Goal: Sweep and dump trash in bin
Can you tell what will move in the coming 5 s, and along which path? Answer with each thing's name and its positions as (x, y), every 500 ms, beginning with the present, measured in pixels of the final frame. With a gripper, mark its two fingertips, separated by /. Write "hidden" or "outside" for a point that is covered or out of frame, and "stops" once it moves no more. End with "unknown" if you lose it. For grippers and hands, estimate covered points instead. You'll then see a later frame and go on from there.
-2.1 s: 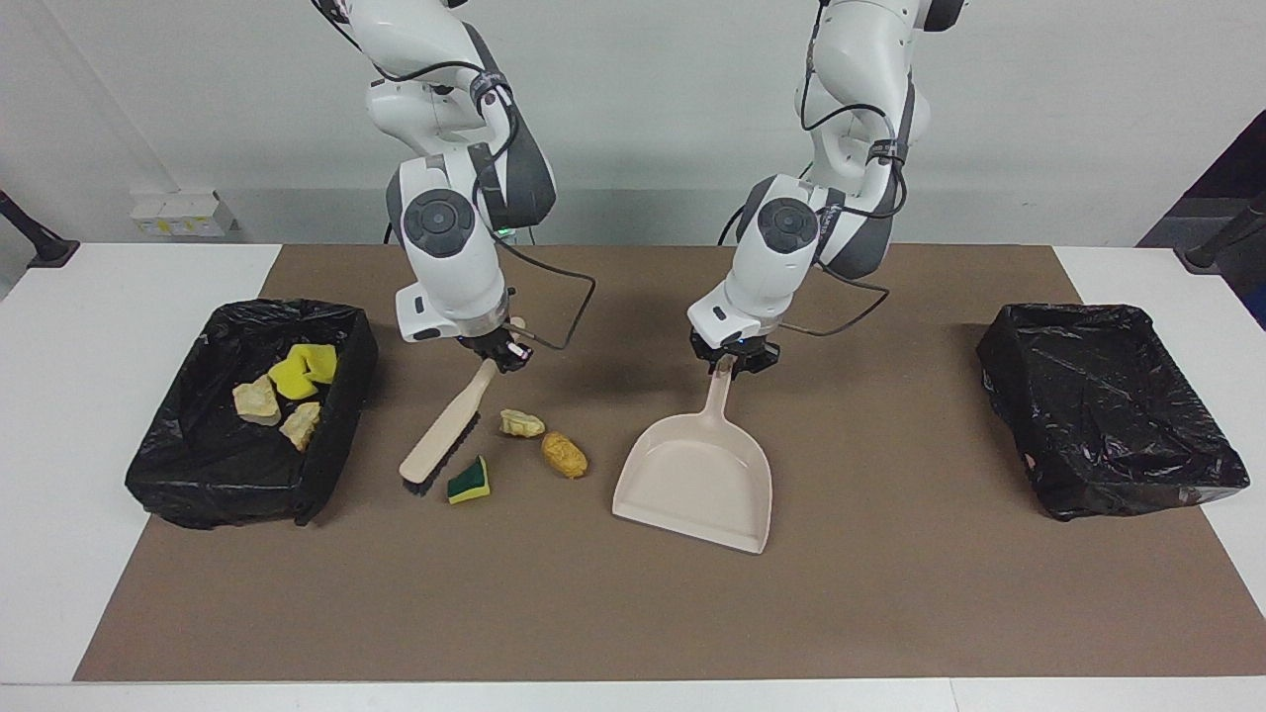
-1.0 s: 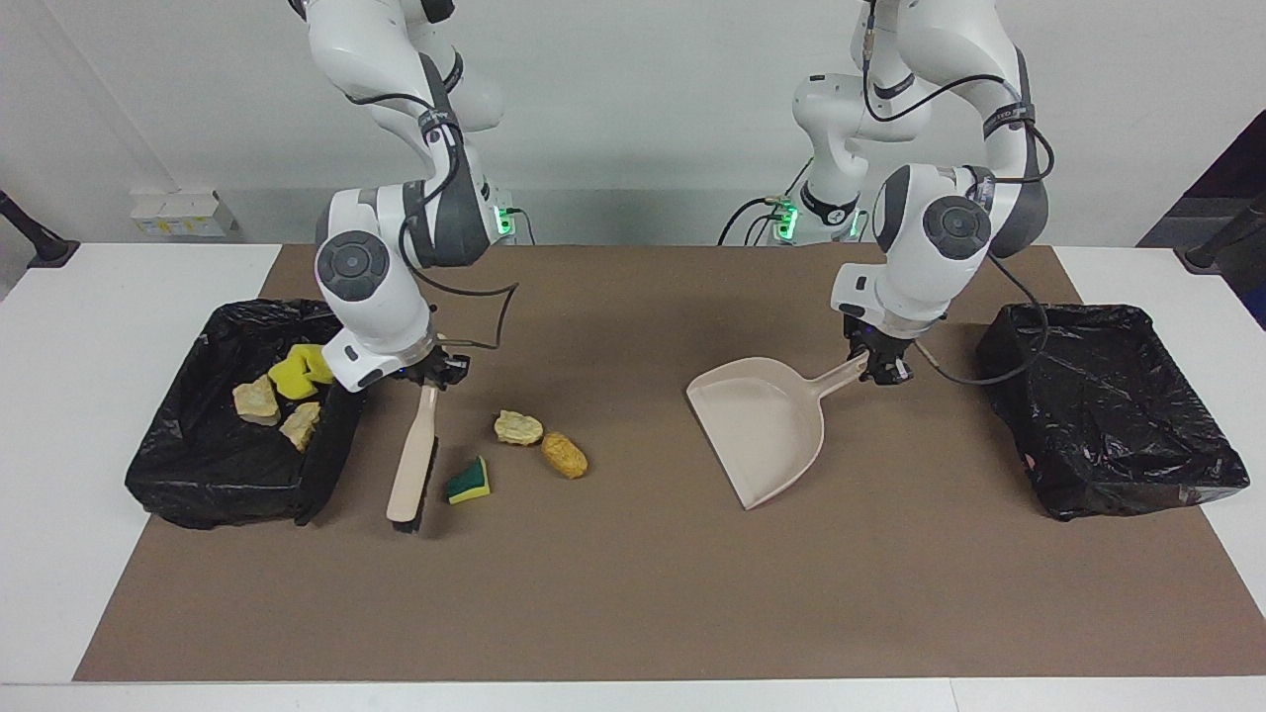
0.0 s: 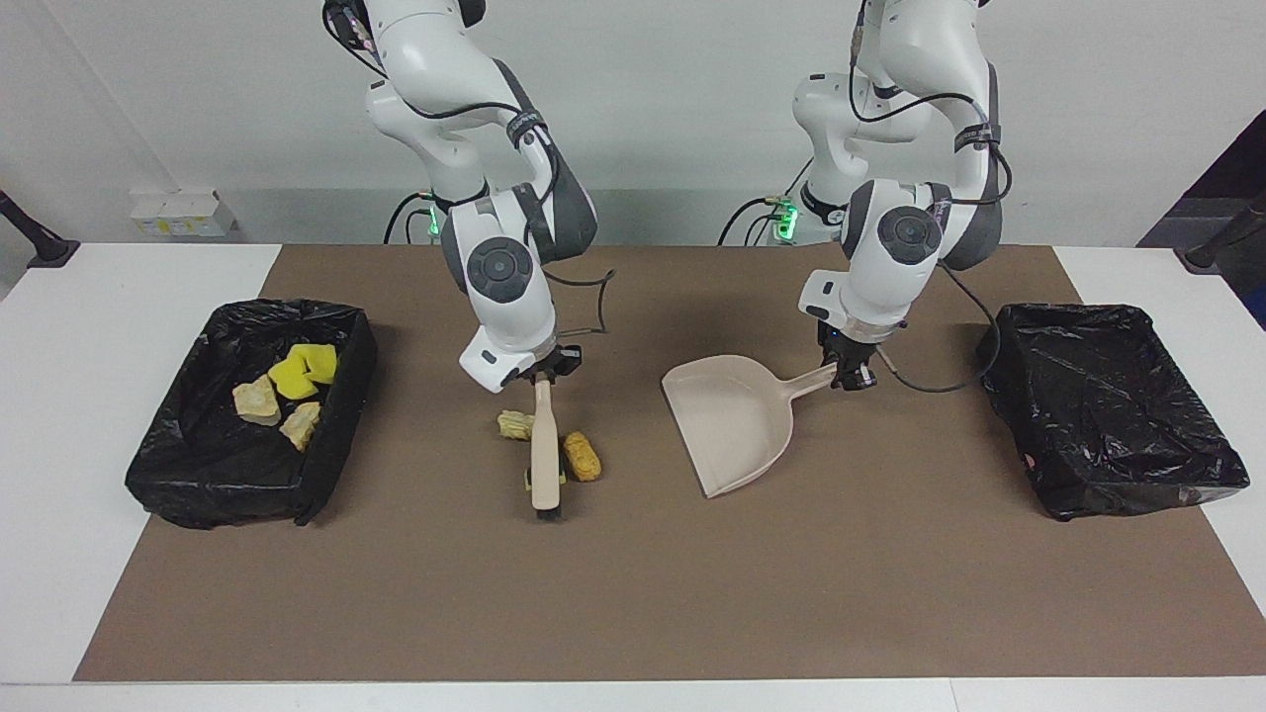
beige hand brush: (544, 447) (514, 447) (492, 440) (471, 433) (555, 441) (631, 422) (674, 388) (712, 371) (688, 361) (623, 364) (565, 380)
green and yellow sponge piece: (546, 473) (534, 469) (521, 463) (509, 459) (575, 466) (657, 452) (699, 424) (730, 408) (723, 398) (718, 396) (707, 388)
golden brown nugget: (582, 457) (587, 457) (588, 457) (588, 457) (603, 454) (684, 451) (718, 447) (737, 445) (736, 434) (732, 431) (717, 424)
pale yellow food scrap: (518, 425) (518, 427) (518, 427) (518, 427) (579, 418) (620, 392) stops
robot's right gripper: (535, 382)/(549, 381) (514, 379)/(529, 378) (476, 365)/(492, 364) (474, 373)/(489, 372) (541, 383)/(556, 381) (614, 364)/(628, 360) (662, 330)/(676, 327) (686, 319)/(700, 315) (668, 305)/(682, 301) (599, 303)/(613, 301) (560, 320)/(574, 320)

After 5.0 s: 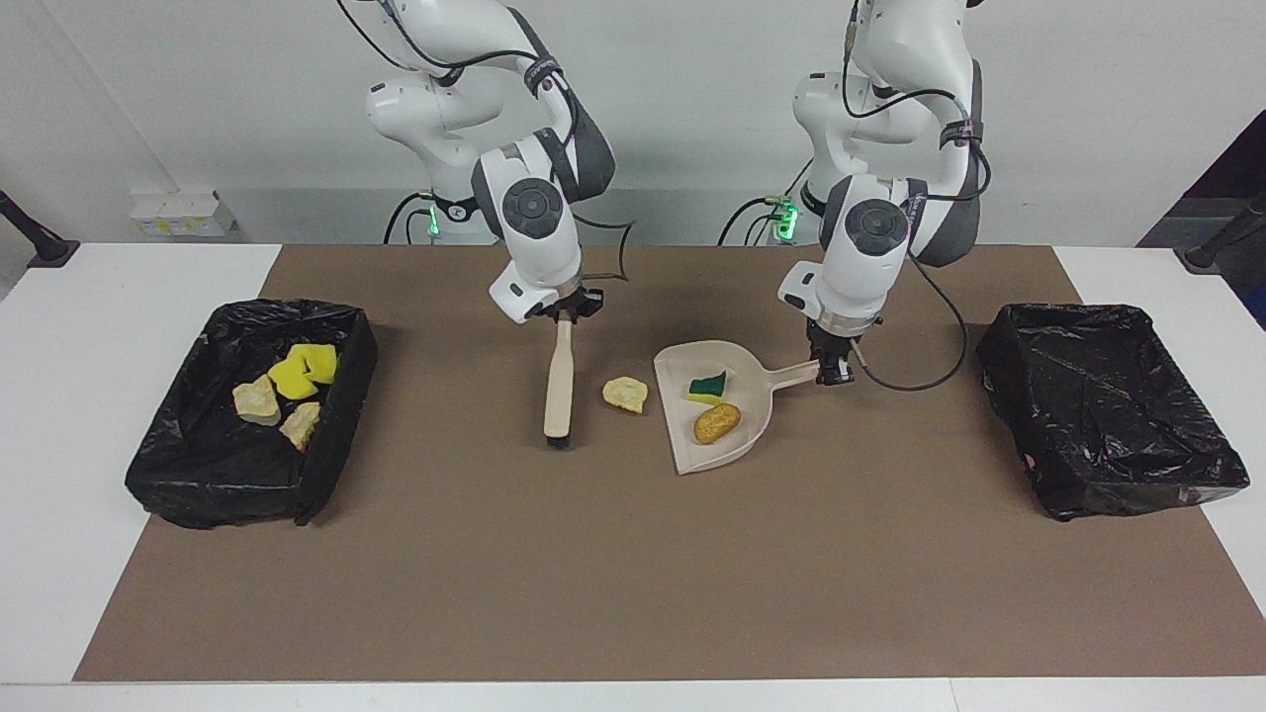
beige hand brush: (560, 382) (613, 384) (659, 369) (654, 355) (645, 344) (656, 331) (666, 320) (665, 317) stops
beige dustpan: (718, 401) (718, 401) (726, 408) (749, 426) (783, 442) (808, 446) (820, 447) (826, 451) (827, 451) (827, 451) (847, 462)
green and yellow sponge piece: (706, 388) (706, 388) (726, 390) (752, 404) (784, 418) (807, 420) (816, 421) (819, 423) (819, 423) (819, 423) (839, 442)
golden brown nugget: (716, 423) (716, 423) (723, 430) (753, 447) (794, 462) (821, 466) (836, 465) (846, 467) (847, 467) (847, 467) (870, 479)
pale yellow food scrap: (625, 396) (645, 396) (691, 403) (716, 424) (750, 446) (776, 452) (790, 454) (800, 458) (801, 459) (801, 459) (822, 471)
robot's left gripper: (815, 366)/(822, 382) (815, 365)/(822, 381) (816, 364)/(824, 380) (834, 367)/(846, 382) (867, 365)/(881, 379) (883, 361)/(900, 374) (891, 361)/(908, 373) (874, 358)/(895, 370) (866, 364)/(907, 385) (870, 382)/(888, 392) (879, 386)/(896, 396)
robot's right gripper: (560, 320)/(574, 321) (622, 325)/(635, 324) (659, 317)/(672, 315) (643, 299)/(657, 297) (634, 285)/(649, 283) (656, 273)/(670, 273) (664, 267)/(677, 267) (656, 270)/(668, 270) (652, 273)/(667, 274) (638, 286)/(672, 288) (577, 304)/(630, 314)

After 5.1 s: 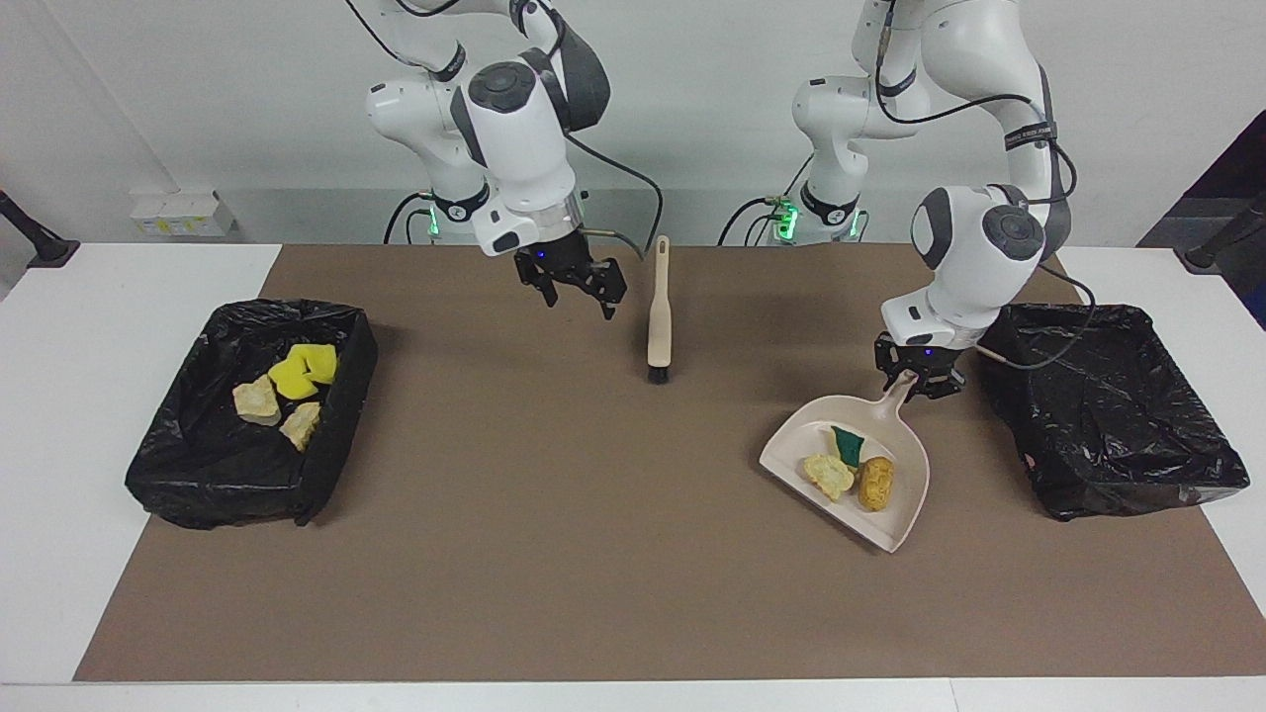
beige dustpan: (853, 465) (939, 469) (1048, 425) (1142, 386) (1153, 355) (1168, 316) (1189, 326) (1201, 332) (1204, 337) (1194, 333) (1162, 338)
green and yellow sponge piece: (845, 447) (923, 451) (1024, 407) (1111, 368) (1127, 340) (1143, 311) (1149, 329) (1157, 338) (1115, 377) (1094, 385) (1084, 382)
golden brown nugget: (876, 483) (966, 488) (1078, 442) (1173, 399) (1177, 373) (1152, 360) (1116, 392) stops
pale yellow food scrap: (827, 475) (915, 483) (1029, 442) (1127, 405) (1126, 378) (1098, 369) (1068, 409) stops
robot's left gripper: (887, 388)/(904, 398) (965, 384)/(985, 393) (1062, 333)/(1084, 340) (1153, 266)/(1174, 272) (1182, 229)/(1204, 236) (1223, 226)/(1247, 235) (1262, 232)/outside outside outside (1264, 239)/outside (1202, 249)/(1228, 258)
robot's right gripper: (560, 305)/(613, 316) (407, 272)/(468, 288) (314, 232)/(383, 245) (314, 241)/(385, 252) (316, 240)/(387, 251) stops

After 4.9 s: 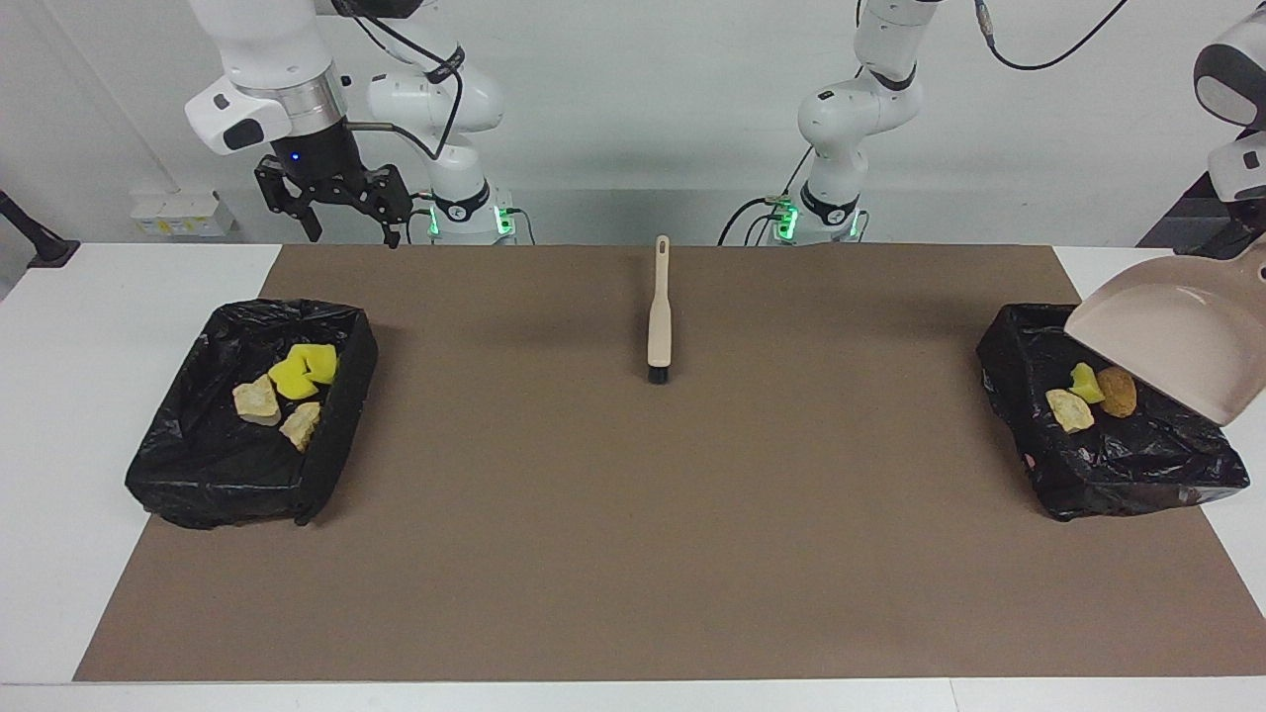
beige dustpan: (1183, 328) (1077, 377) (1024, 389) (819, 470) (720, 497) (678, 493) stops
robot's left gripper: (1219, 247)/(1245, 257) (1091, 274)/(1115, 280) (926, 319)/(948, 323) (768, 387)/(788, 389) (713, 407)/(733, 410) (667, 410)/(685, 412) (669, 412)/(687, 413) (669, 415)/(700, 415) (749, 412)/(807, 407) (900, 381)/(960, 381) (957, 316)/(1019, 317)

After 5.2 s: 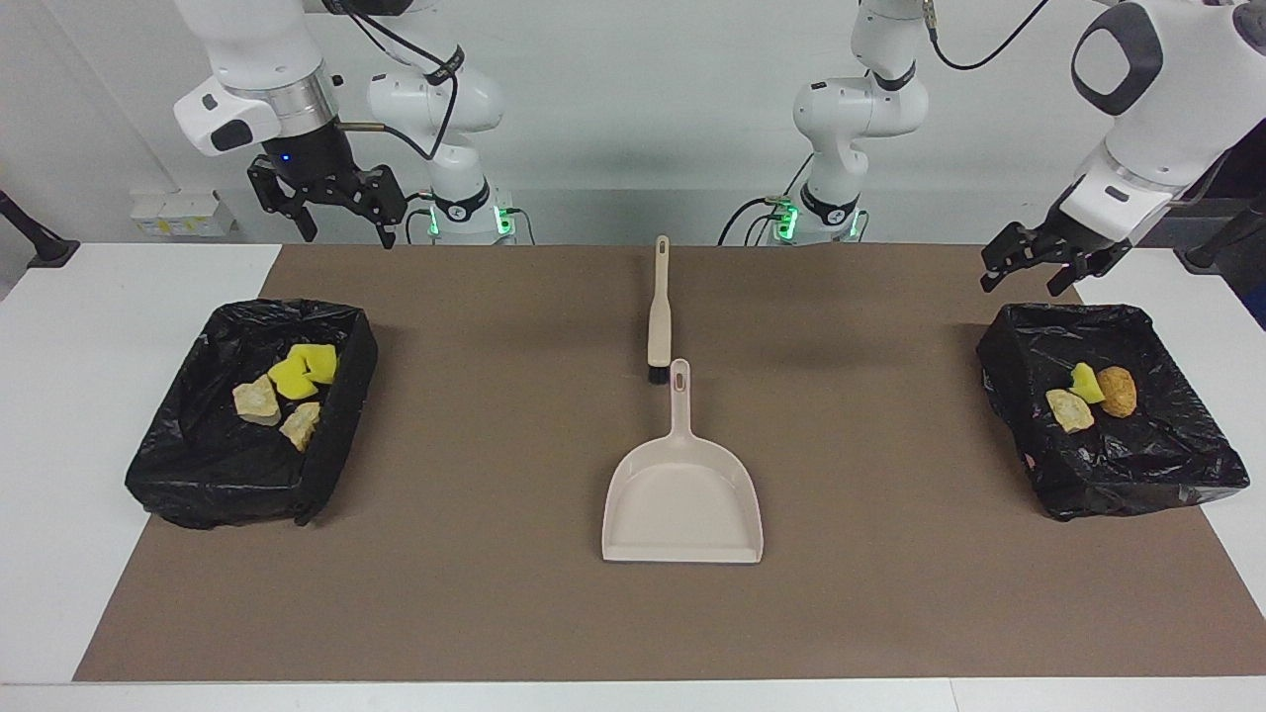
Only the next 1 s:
robot's left gripper: (985, 290)/(1047, 292) (1016, 249)/(1082, 253) (982, 243)/(1049, 244)

